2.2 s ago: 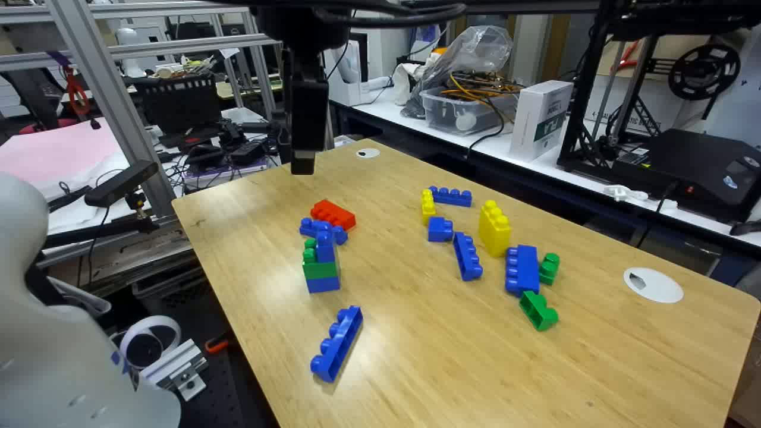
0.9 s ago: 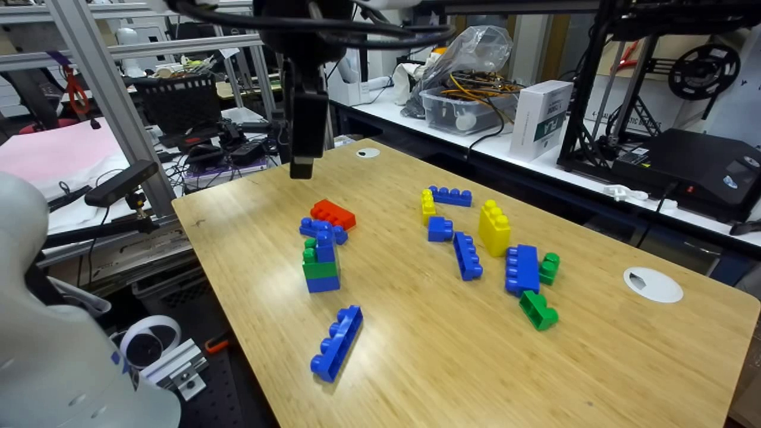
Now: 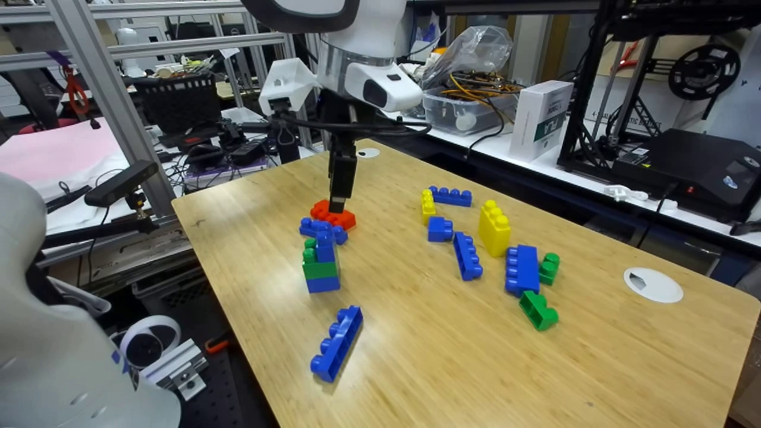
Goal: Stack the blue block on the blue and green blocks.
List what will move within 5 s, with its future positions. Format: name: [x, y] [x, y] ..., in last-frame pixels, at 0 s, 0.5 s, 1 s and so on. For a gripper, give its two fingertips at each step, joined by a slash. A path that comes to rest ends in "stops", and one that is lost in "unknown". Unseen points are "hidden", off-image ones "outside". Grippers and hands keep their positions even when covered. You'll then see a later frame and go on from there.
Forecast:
blue and green block stack: [321, 264] [321, 264] [321, 264] [321, 264] [321, 264] [321, 264] [321, 264] [323, 263] [336, 254] [359, 234] [373, 221]
gripper: [337, 211]/[335, 179] [341, 221]/[339, 193] [340, 244]/[339, 215] [332, 251]/[329, 223] [330, 251]/[326, 224] [329, 254]/[326, 227] [331, 257]/[327, 230] [330, 256]/[327, 237] [344, 250]/[340, 230] [368, 228]/[363, 210] [382, 216]/[376, 200]

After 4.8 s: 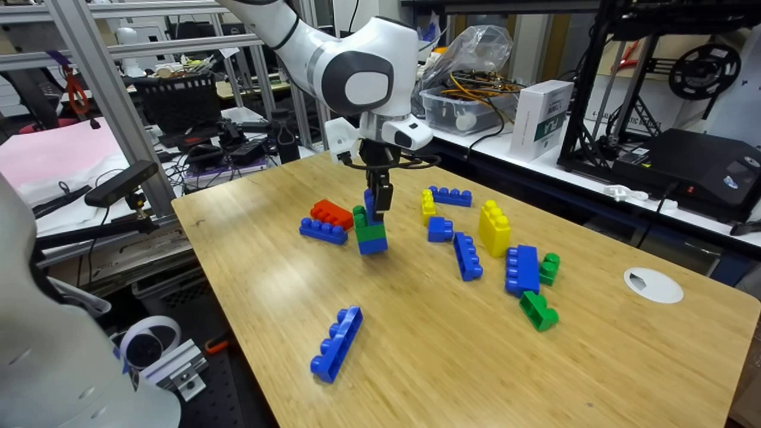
blue and green block stack: [370, 226] [378, 215] [377, 213] [372, 211] [369, 211] [362, 212] [361, 213] [361, 211] stops
gripper: [379, 220]/[373, 203] [388, 208]/[380, 194] [388, 206]/[379, 193] [383, 203]/[374, 192] [380, 202]/[370, 191] [373, 204]/[357, 194] [377, 201]/[355, 194] [378, 199]/[354, 194] stops

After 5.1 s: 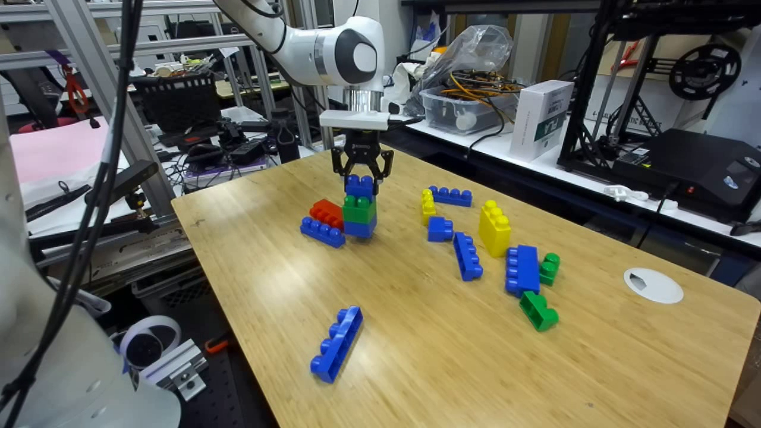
gripper: [375, 194]/[350, 192] [374, 194]/[349, 191] [372, 189]/[347, 188] [371, 185]/[347, 185] [372, 186]/[348, 187] [377, 178]/[345, 179] [382, 154]/[348, 157] [403, 144]/[368, 146] [417, 150]/[383, 147] [422, 165]/[395, 154] [427, 183]/[410, 169]

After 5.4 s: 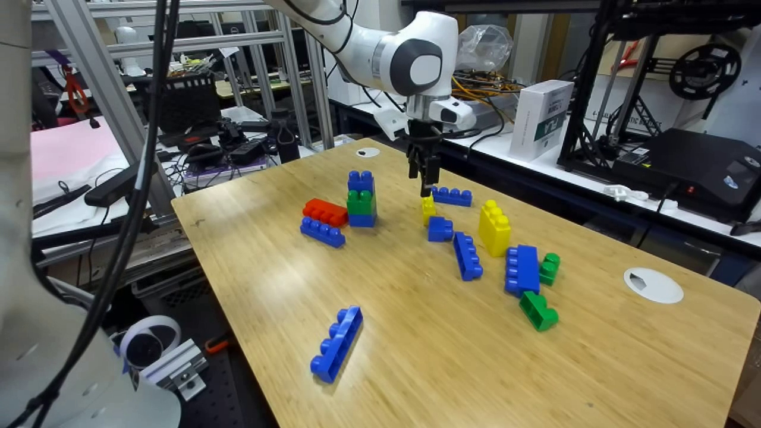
gripper: [426, 196]/[413, 179] [433, 207]/[424, 188] [435, 215]/[429, 195] [436, 224]/[431, 203] [435, 220]/[431, 198] [438, 216]/[435, 193] [440, 221]/[438, 198] [440, 221]/[439, 198] [440, 221]/[438, 198] [440, 221]/[438, 198] [445, 225]/[443, 202]

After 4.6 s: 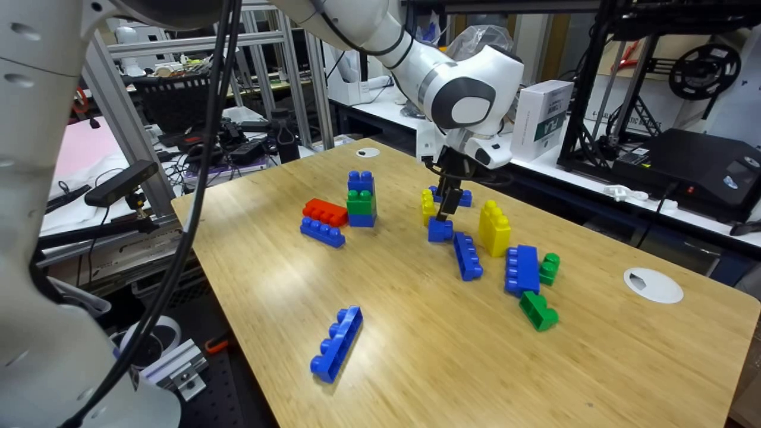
small blue block: [440, 229] [440, 229] [440, 229] [440, 229] [440, 229] [440, 229] [445, 221] [444, 214] [441, 208] [426, 204] [409, 200]
gripper: [441, 221]/[439, 198] [445, 228]/[443, 205] [448, 234]/[446, 212] [446, 235]/[444, 214] [445, 239]/[444, 218] [444, 239]/[442, 223] [448, 233]/[445, 218] [462, 195]/[449, 181] [458, 210]/[436, 197] [450, 211]/[421, 200] [433, 202]/[403, 196]

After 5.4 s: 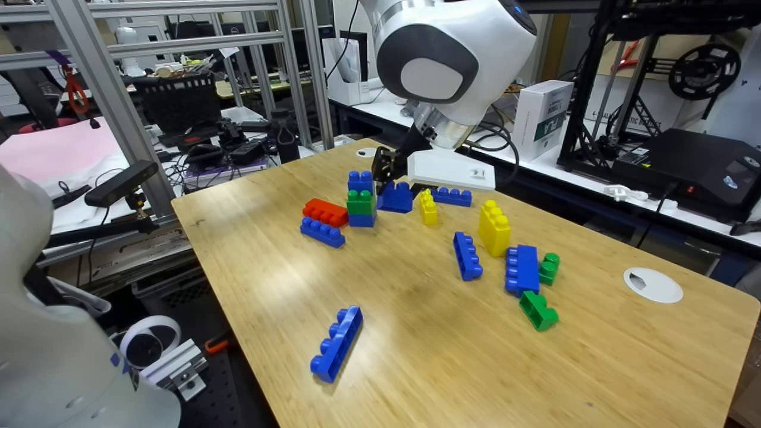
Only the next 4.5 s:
small blue block: [395, 197] [389, 197] [392, 197] [386, 193] [380, 189] [377, 191] [382, 204] [382, 215] [375, 227] [370, 234]
gripper: [410, 198]/[381, 195] [402, 198]/[375, 195] [405, 198]/[378, 195] [404, 198]/[378, 194] [397, 194]/[371, 190] [387, 188]/[363, 189] [391, 199]/[369, 205] [393, 212]/[371, 219] [385, 223]/[363, 231] [379, 230]/[357, 239]

